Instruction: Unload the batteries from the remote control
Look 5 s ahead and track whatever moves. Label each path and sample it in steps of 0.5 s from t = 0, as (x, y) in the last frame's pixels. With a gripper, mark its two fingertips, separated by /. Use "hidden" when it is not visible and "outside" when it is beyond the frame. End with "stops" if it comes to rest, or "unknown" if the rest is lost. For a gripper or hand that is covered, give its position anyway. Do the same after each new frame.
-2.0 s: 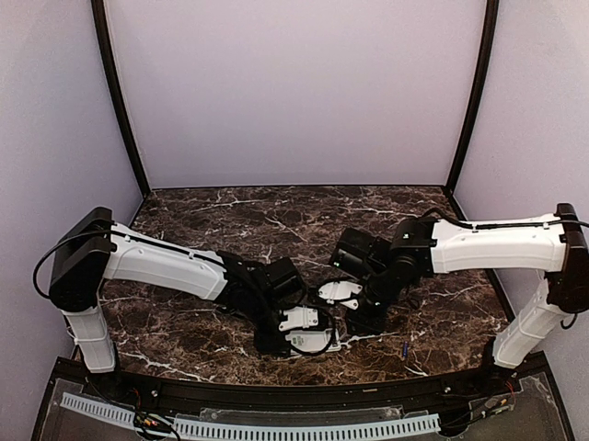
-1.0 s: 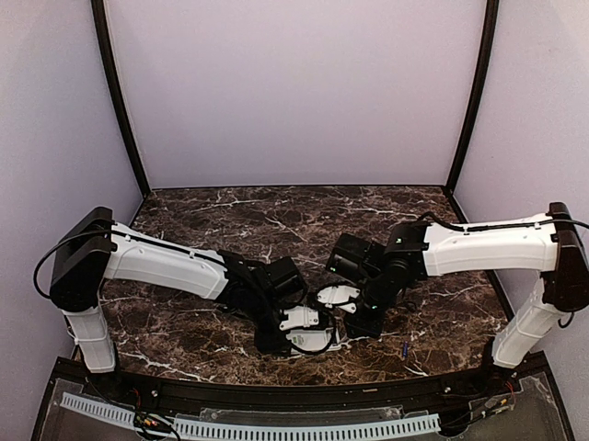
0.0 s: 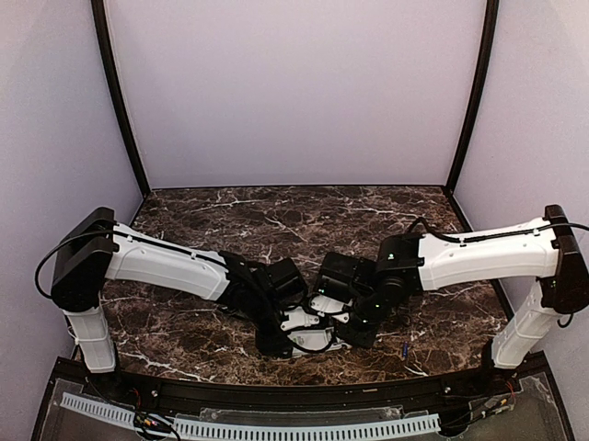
white remote control: (309, 342) (310, 342) (310, 341) (312, 339) (313, 338) (317, 332) (315, 324) (314, 319) (313, 317) stops
small dark battery: (333, 336) hidden hidden hidden hidden (338, 326) (335, 317) (334, 312) (333, 308) stops
left gripper: (291, 356)/(288, 336) (292, 356)/(289, 336) (294, 355)/(290, 335) (295, 353)/(291, 334) (297, 353)/(293, 333) (300, 347)/(294, 329) (299, 339)/(293, 321) (299, 335)/(292, 317) (299, 332)/(292, 315) stops
right gripper: (341, 340)/(342, 333) (337, 341)/(339, 334) (336, 342)/(338, 335) (336, 343)/(338, 337) (337, 343)/(339, 337) (354, 324)/(353, 316) (360, 313)/(358, 306) (358, 309)/(357, 303) (356, 306)/(355, 300) stops

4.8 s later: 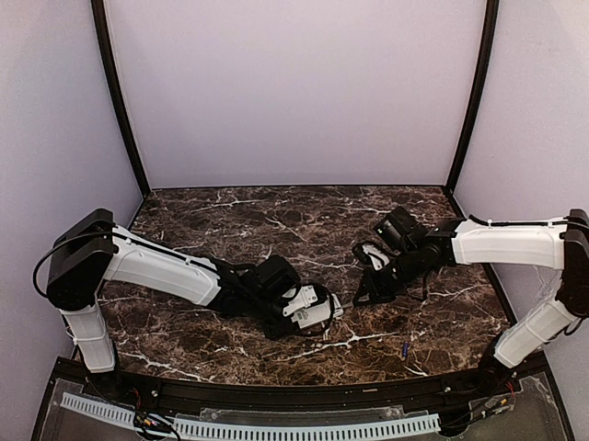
white remote control: (313, 314) (312, 313) (311, 311) (311, 311) (309, 309) (309, 308) (310, 308) (311, 308) (311, 308) (304, 304) (282, 294)
clear-handled screwdriver: (357, 301) (357, 302) (356, 302) (356, 303) (353, 304) (354, 305) (354, 301) (353, 294) (352, 291) (354, 274) (361, 254)
small dark battery: (333, 306) (332, 304) (332, 302) (331, 301) (330, 300) (329, 300) (330, 300) (333, 303) (344, 343) (346, 361) (347, 363)
left gripper: (299, 330)/(292, 312) (299, 329)/(292, 311) (298, 328)/(292, 310) (298, 328)/(292, 310) (296, 327)/(291, 309) (296, 327)/(291, 308) (295, 327)/(291, 308) (296, 327)/(291, 308) (296, 327)/(291, 308) (290, 323)/(283, 304) (272, 311)/(262, 296)
right gripper: (354, 305)/(353, 300) (355, 305)/(354, 300) (355, 306)/(354, 300) (355, 306)/(354, 300) (353, 307)/(352, 301) (353, 308)/(352, 303) (353, 305)/(352, 299) (350, 297)/(350, 291) (349, 294)/(349, 289) (351, 278)/(351, 272) (357, 257)/(357, 251)

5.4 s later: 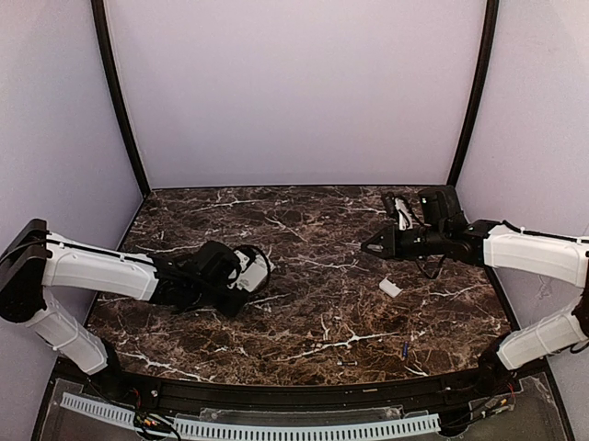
white remote control: (250, 278) (233, 283) (220, 287) stops
clear-handled screwdriver: (366, 246) (366, 247) (366, 247) (364, 246) (354, 243) (335, 251) (315, 263) (309, 271) (307, 276) (304, 277) (294, 274)
left gripper: (248, 296)/(232, 287) (235, 300)/(218, 292) (227, 303)/(207, 297) (229, 298)/(205, 293) (231, 276)/(216, 269) (246, 273)/(233, 265) (265, 284)/(253, 274) (282, 289)/(273, 278) (295, 285)/(289, 275) (295, 284)/(290, 276) (288, 282)/(282, 275)
right gripper: (362, 249)/(362, 243) (362, 250)/(362, 244) (362, 250)/(362, 244) (359, 249)/(359, 244) (348, 245)/(348, 240) (330, 254)/(330, 248) (311, 266)/(311, 261) (307, 274)/(306, 268) (306, 280)/(304, 273) (307, 278)/(303, 271) (307, 270)/(302, 262)

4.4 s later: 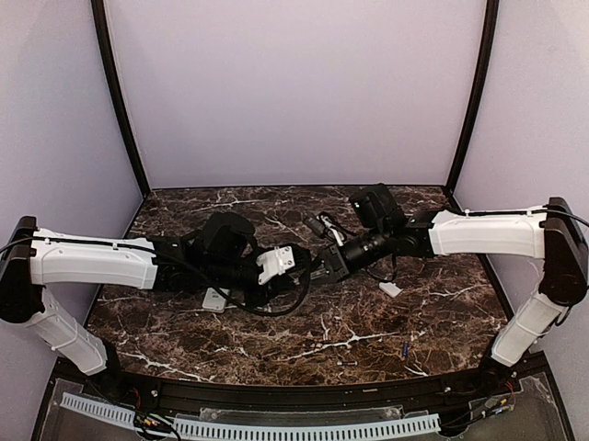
clear-handled screwdriver: (306, 277) (296, 274) (286, 270) (270, 286) (266, 295) stops
left gripper: (296, 285)/(292, 277) (289, 283)/(283, 275) (280, 281)/(274, 275) (267, 301)/(261, 294) (266, 308)/(258, 300) (267, 310)/(256, 300) (269, 304)/(256, 294) (247, 279)/(233, 273) (215, 260)/(202, 256) (187, 255)/(176, 251) (166, 253)/(157, 249)
right gripper: (306, 280)/(304, 273) (307, 271)/(303, 263) (311, 260)/(306, 252) (321, 255)/(315, 248) (323, 256)/(318, 249) (324, 256)/(318, 250) (327, 254)/(321, 246) (329, 242)/(323, 234) (329, 235)/(322, 226) (363, 221)/(355, 211) (404, 206)/(396, 195)

